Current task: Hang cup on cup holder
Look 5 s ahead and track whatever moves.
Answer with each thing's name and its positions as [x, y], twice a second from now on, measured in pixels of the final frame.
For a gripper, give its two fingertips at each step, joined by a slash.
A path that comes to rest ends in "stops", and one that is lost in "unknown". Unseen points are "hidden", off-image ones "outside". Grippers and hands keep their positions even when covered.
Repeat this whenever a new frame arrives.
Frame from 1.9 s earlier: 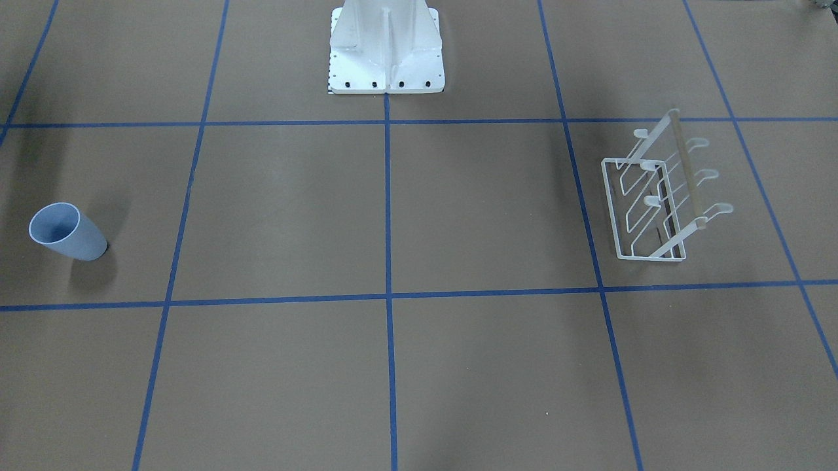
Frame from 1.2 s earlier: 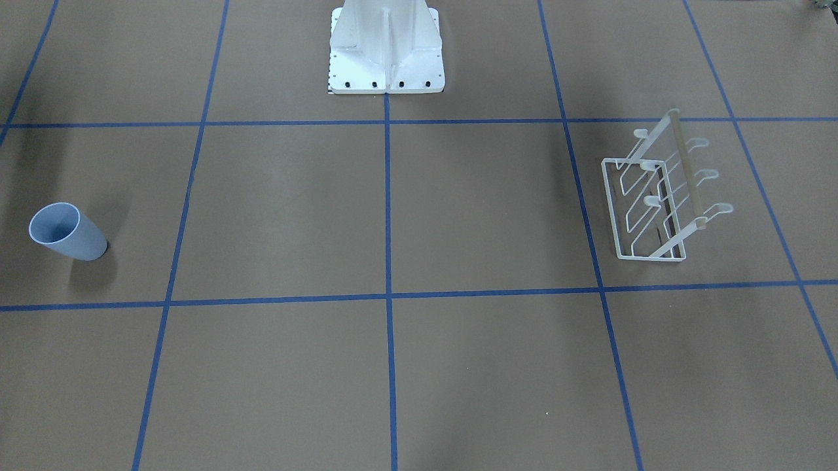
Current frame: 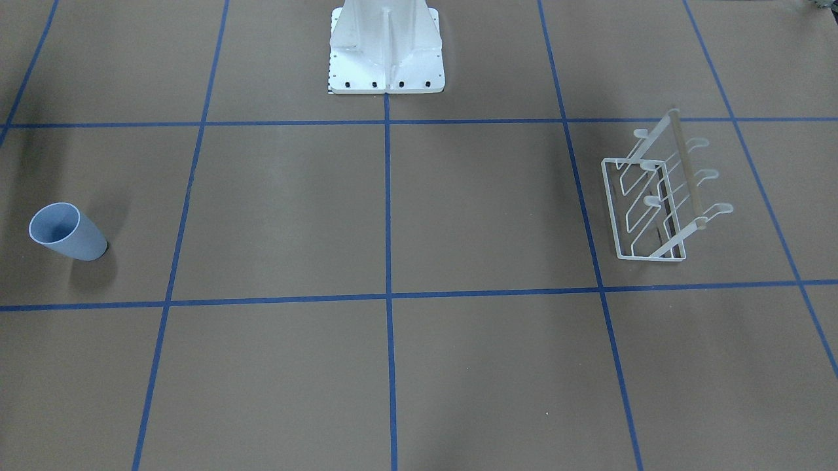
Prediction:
light blue cup: [68, 232] [68, 232] [68, 232] [68, 232] [68, 232] [68, 232] [68, 232] [68, 232] [69, 231] [73, 226] [75, 214]
robot's right gripper: outside outside outside outside [26, 202]/outside [46, 216]/outside [50, 219]/[0, 238] [68, 219]/[20, 238] [68, 222]/[25, 239] [50, 230]/[42, 233] [40, 224]/[38, 225]

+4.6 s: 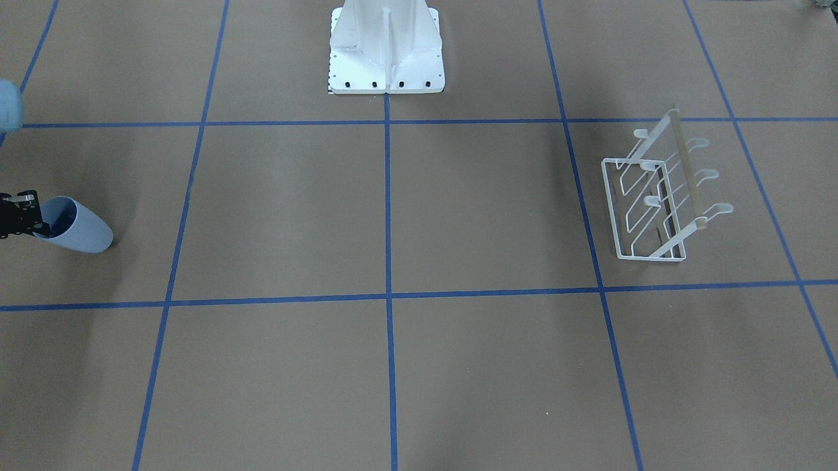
light blue cup: [73, 225] [76, 212] [115, 191] [158, 169] [186, 131] [215, 92] [245, 53] [267, 28] [283, 17] [299, 5] [308, 0]
robot's left gripper: outside outside outside [812, 166]/[758, 145] [684, 157]/[638, 125] [503, 132]/[464, 94] [408, 85]/[376, 42] [370, 50]/[347, 3] [355, 30]/outside [344, 9]/outside [341, 5]/outside
robot's right gripper: [47, 230]/[43, 232] [43, 220]/[41, 221] [88, 201]/[85, 203] [131, 175]/[129, 176] [160, 140]/[159, 142] [189, 104]/[189, 107] [233, 66]/[233, 69] [256, 45]/[256, 47] [277, 17]/[277, 21] [280, 9]/[280, 13] outside

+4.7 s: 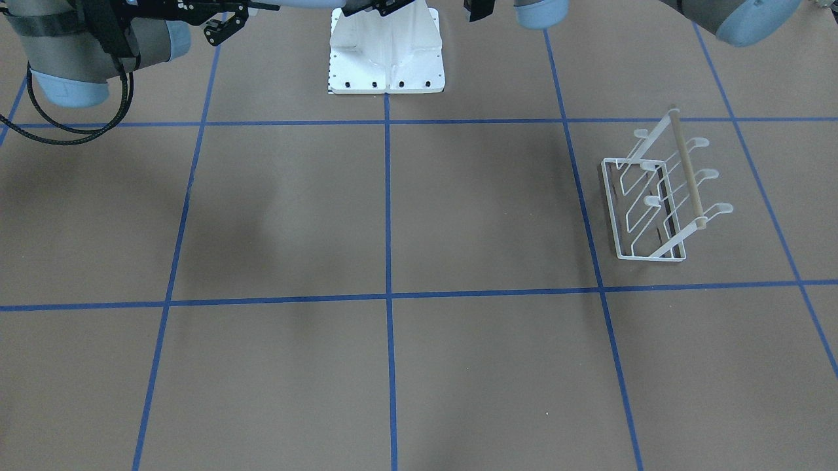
light blue cup: [306, 0] [309, 0] [312, 0] [312, 0] hidden hidden hidden [409, 102] [485, 117] [564, 132] [604, 147]
robot's left gripper: [342, 7]/outside [341, 3]/outside outside outside outside outside [374, 33]/outside [449, 105]/[425, 75] [531, 124]/[495, 103] [609, 123]/[565, 112] [670, 131]/[624, 127]
robot's right gripper: outside/[281, 3] outside outside outside/[285, 2] outside/[275, 37] outside/[259, 48] [187, 46]/[188, 107] [81, 181]/[51, 222] outside outside outside

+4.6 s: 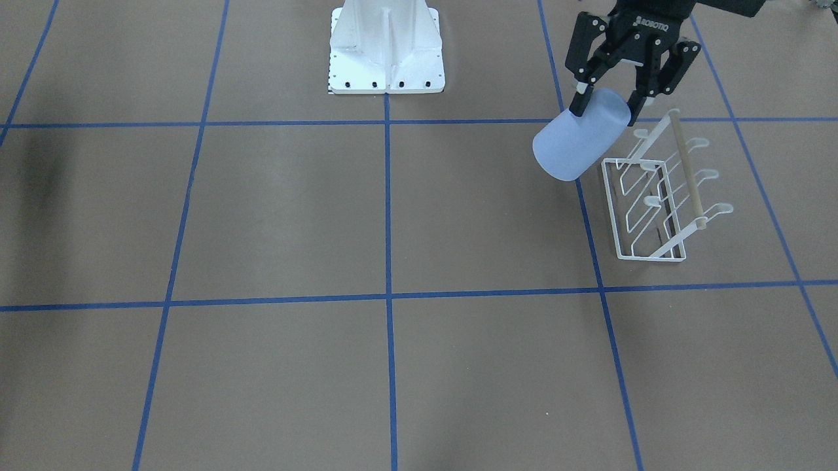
light blue cup: [580, 135] [611, 150] [641, 166] [663, 178] [665, 184] [667, 190] [661, 198] [650, 207] [638, 216] stops
robot's left gripper: [622, 125]/[577, 116] [677, 132]/[631, 129] [696, 153]/[651, 154] [699, 178]/[654, 179] [702, 191]/[657, 193] [706, 187]/[662, 189] [698, 186]/[656, 187] [692, 199]/[651, 200] [693, 202]/[643, 203] [705, 186]/[649, 184] [819, 181]/[755, 175]

